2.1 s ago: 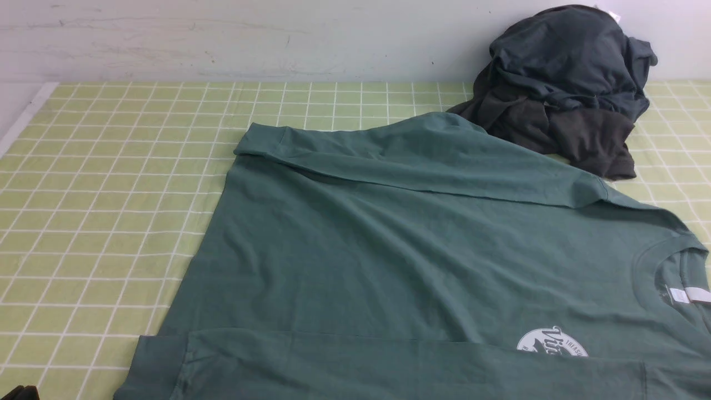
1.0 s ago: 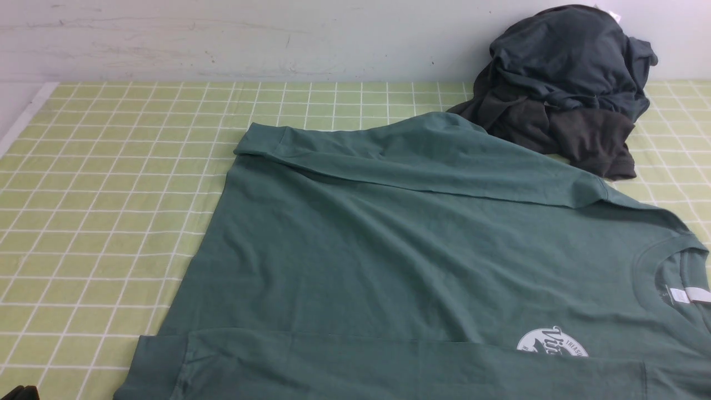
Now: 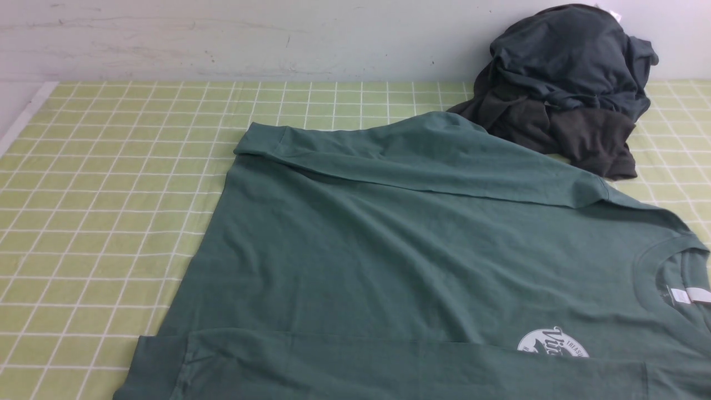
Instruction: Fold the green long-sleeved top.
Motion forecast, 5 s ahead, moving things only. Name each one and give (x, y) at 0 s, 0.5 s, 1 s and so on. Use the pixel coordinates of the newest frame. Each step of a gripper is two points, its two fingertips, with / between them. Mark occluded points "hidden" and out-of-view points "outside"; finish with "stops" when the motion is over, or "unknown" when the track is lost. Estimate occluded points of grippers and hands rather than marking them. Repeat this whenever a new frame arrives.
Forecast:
robot's left gripper: outside outside (95, 340)/(107, 340) (139, 342)/(157, 341) (143, 323)/(145, 323) (143, 319)/(145, 319) (145, 311)/(147, 311) (142, 299)/(144, 299) (154, 156)/(156, 156) (202, 163)/(210, 163) (234, 149)/(252, 149)
robot's right gripper: outside outside (660, 366)/(660, 366) (622, 326)/(622, 326) (621, 322)/(621, 322) (621, 322)/(621, 322) (621, 320)/(621, 320) (621, 320)/(621, 320) (620, 319)/(620, 319) (616, 317)/(616, 317) (618, 279)/(618, 279)

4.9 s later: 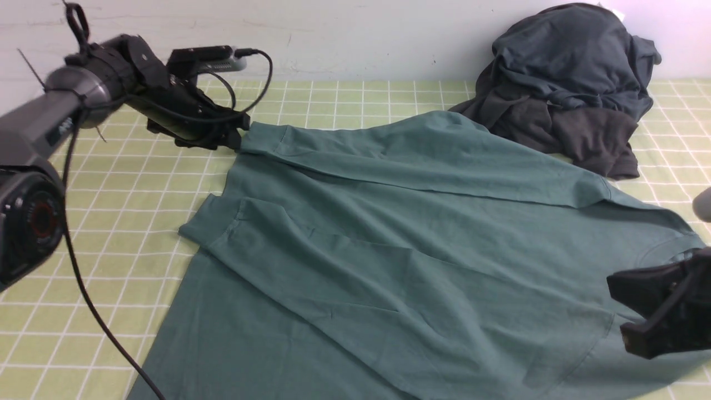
robot's left gripper: (225, 144)/(244, 144) (254, 146)/(256, 146) (207, 132)/(208, 132) (170, 246)/(170, 247) (154, 248)/(164, 251) (176, 284)/(200, 304) (160, 385)/outside (147, 377)/outside (139, 395)/outside (153, 395)/(153, 398) (160, 397)/(161, 399)
robot's right gripper: (617, 287)/(617, 287) (609, 285)/(609, 285) (609, 286)/(609, 286) (607, 290)/(607, 290) (605, 294)/(605, 294) (595, 319)/(595, 319) (577, 337)/(577, 337) (570, 342)/(570, 342) (570, 343)/(570, 343) (566, 344)/(566, 344) (560, 399)/(562, 384)

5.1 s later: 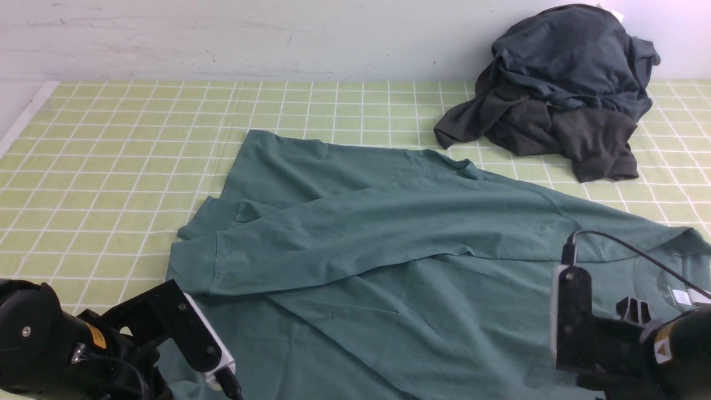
green long-sleeved top: (411, 284) (411, 283) (418, 262) (425, 240) (431, 218) (435, 202) stops
robot's left gripper: (162, 397)/(163, 399) (181, 398)/(182, 399) (191, 369)/(192, 371) (203, 197)/(205, 198) (254, 128)/(256, 128) (271, 124)/(273, 124) (219, 80)/(247, 82) (290, 162)/(293, 162) (260, 193)/(261, 193) (226, 184)/(226, 185) (169, 194)/(170, 194)
robot's right gripper: outside/(582, 387) outside/(613, 372) (612, 359)/(612, 357) (608, 242)/(608, 241) (600, 186)/(601, 185) (563, 173)/(565, 171) (550, 143)/(577, 132) (424, 179)/(424, 179) (441, 112)/(447, 110) (565, 244)/(572, 241) (680, 220)/(689, 218)

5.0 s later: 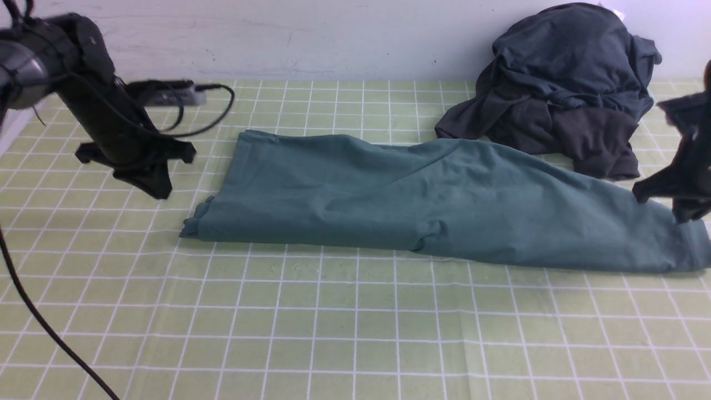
green long-sleeved top: (440, 204) (440, 204) (440, 204) (449, 201) (438, 194) (388, 191) (380, 202) stops
robot's left gripper: (169, 194)/(170, 194) (89, 38)/(90, 39) (59, 147)/(60, 148) (58, 173)/(58, 174) (70, 285)/(71, 285) (97, 334)/(97, 334) (108, 327)/(109, 327) (111, 303)/(111, 303) (96, 282)/(96, 283) (58, 270)/(58, 270) (56, 274)/(56, 274)
robot's right gripper: (680, 220)/(689, 218) outside (672, 260)/(709, 267) (683, 259)/(688, 259) (696, 67)/(701, 66) (320, 132)/(324, 131) (271, 147)/(295, 138) (286, 217)/(287, 217) (269, 45)/(269, 45) outside outside

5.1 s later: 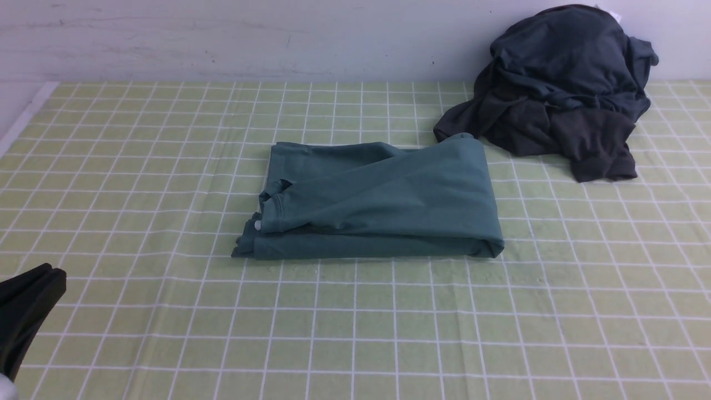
robot's left gripper: (54, 278)/(55, 279) (8, 257)/(8, 257) outside outside outside outside outside outside outside outside outside

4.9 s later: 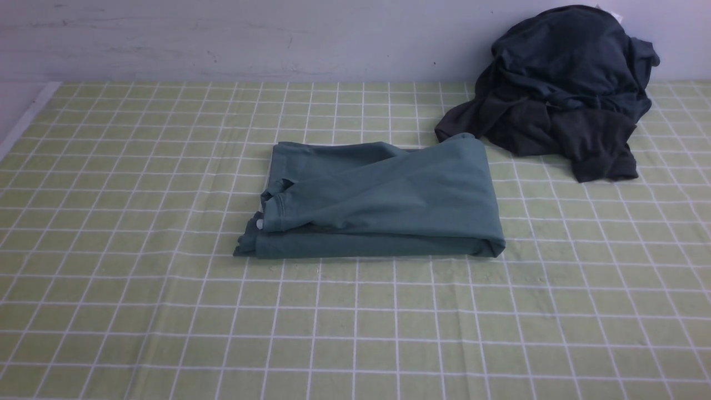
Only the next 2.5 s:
robot's left gripper: outside (47, 373)/(48, 373) (36, 398)/(36, 398) (35, 398)/(36, 398) (35, 398)/(36, 398) (29, 398)/(29, 398)

